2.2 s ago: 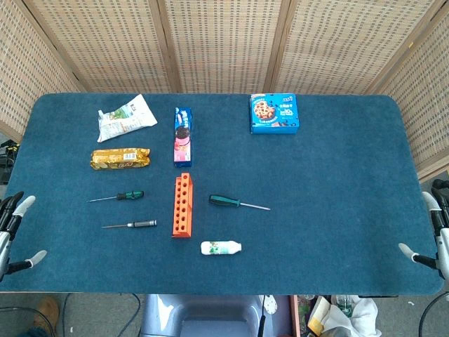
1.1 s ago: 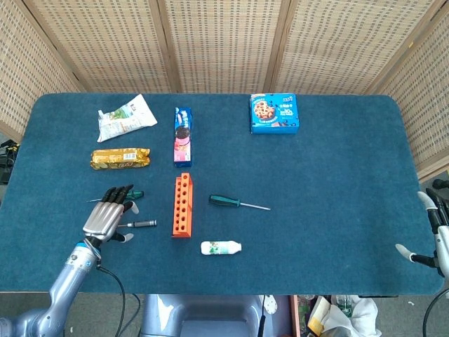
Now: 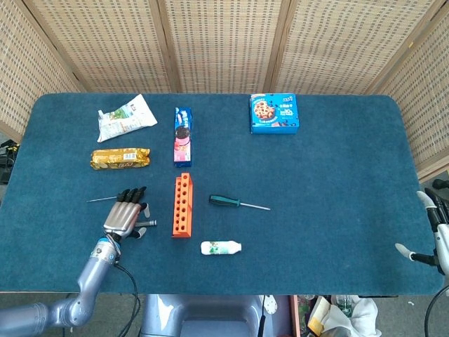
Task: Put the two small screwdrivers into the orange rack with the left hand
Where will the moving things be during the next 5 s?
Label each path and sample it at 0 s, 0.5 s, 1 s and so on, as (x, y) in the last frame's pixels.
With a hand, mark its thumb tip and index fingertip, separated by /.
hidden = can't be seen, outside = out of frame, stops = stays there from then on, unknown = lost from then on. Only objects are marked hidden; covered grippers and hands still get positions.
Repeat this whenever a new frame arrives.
small black and silver screwdriver: (132, 225) (132, 225) (129, 219) (134, 200) (168, 204) (180, 208) (182, 207) (183, 206) (185, 206) (187, 208) (186, 212)
left robot hand: (145, 228)/(148, 216) (149, 228)/(151, 220) (145, 220)/(146, 214) (145, 201)/(145, 192) (173, 205)/(173, 194) (184, 209)/(184, 199) (187, 209)/(186, 198) (188, 207)/(187, 196) (191, 206)/(190, 196) (193, 210)/(192, 200) (191, 214)/(189, 204)

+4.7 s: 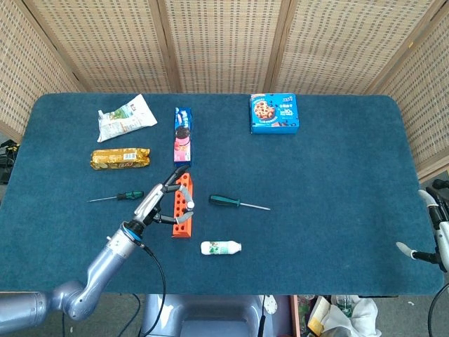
left robot hand: (192, 212)/(192, 202) (189, 216)/(188, 206) (187, 217)/(186, 207) (187, 216)/(186, 206) (187, 216)/(187, 206) (187, 218)/(187, 203) (180, 221)/(188, 187) (154, 196)/(178, 181) (153, 187)/(183, 184) (166, 193)/(195, 194) (168, 200)/(195, 204)

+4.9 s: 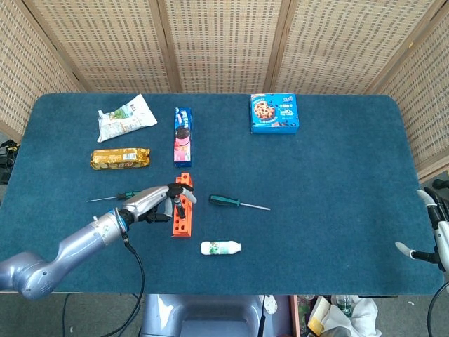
left robot hand: (168, 199)/(196, 202) (166, 207)/(193, 212) (164, 212)/(191, 218) (163, 213)/(190, 219) (163, 216)/(190, 221) (160, 205)/(184, 198) (144, 199)/(158, 179) (128, 202)/(130, 176) (131, 200)/(130, 181) (133, 198)/(131, 184) (133, 198)/(130, 185)

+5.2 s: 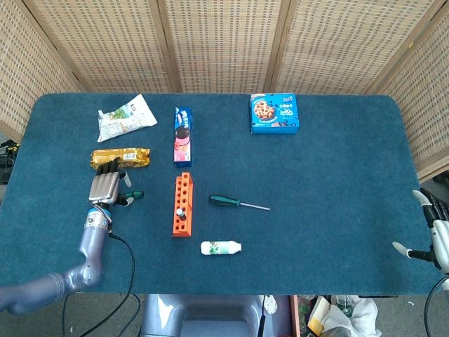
small green and black screwdriver: (119, 197) (119, 197) (119, 197) (119, 196) (124, 181) (142, 168) (166, 168) (176, 169) (180, 172) stops
left robot hand: (133, 198)/(130, 186) (133, 200)/(130, 189) (132, 198)/(130, 191) (132, 196)/(130, 188) (132, 183)/(129, 174) (145, 171)/(140, 160) (166, 170)/(160, 158) (176, 172)/(170, 160) (181, 176)/(174, 163) stops

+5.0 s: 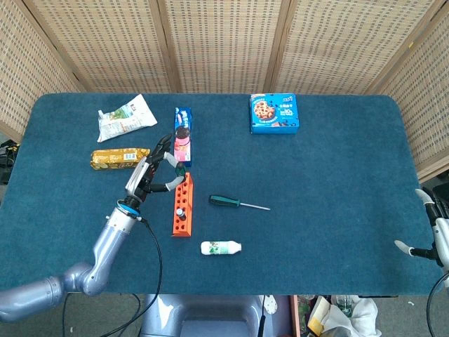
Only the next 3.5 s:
small green and black screwdriver: (182, 173) (183, 176) (183, 181) (183, 186) stops
left robot hand: (182, 177)/(176, 165) (184, 180)/(179, 168) (184, 185)/(180, 174) (184, 189)/(179, 178) (184, 190)/(179, 180) (183, 191)/(180, 179) (181, 189)/(180, 176) (180, 190)/(180, 168)

